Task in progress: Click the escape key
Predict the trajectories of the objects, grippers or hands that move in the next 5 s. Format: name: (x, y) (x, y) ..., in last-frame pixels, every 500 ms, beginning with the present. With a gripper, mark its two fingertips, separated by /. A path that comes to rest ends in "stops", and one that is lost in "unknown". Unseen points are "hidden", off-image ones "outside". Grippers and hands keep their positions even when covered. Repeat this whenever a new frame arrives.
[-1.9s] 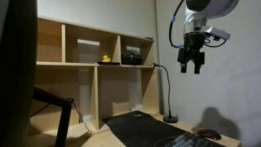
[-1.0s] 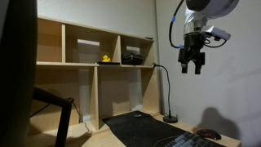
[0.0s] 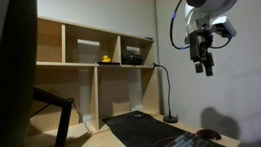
gripper: (209, 76)/(200, 73) (216, 75)/(207, 72) (204, 73)/(189, 69) (198, 83)/(183, 79) (185, 110)/(168, 108) (181, 119)/(164, 117) (166, 137)/(147, 133) (162, 144)/(142, 140) outside/(138, 145) outside/(134, 143) outside/(132, 141)

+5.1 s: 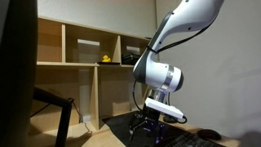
gripper: outside/(132, 141) outside/(132, 141) (154, 140)/(135, 134) (156, 116)/(135, 108) (168, 121)/(144, 116) (160, 117)/(138, 111) (160, 117)/(138, 111) (160, 125)/(138, 119) (158, 144)/(137, 138) outside/(131, 144) outside/(129, 145)

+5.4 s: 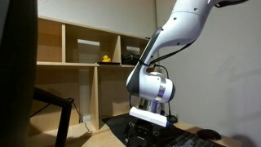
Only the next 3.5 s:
gripper: outside outside outside outside outside outside outside (140, 143)/(124, 133)

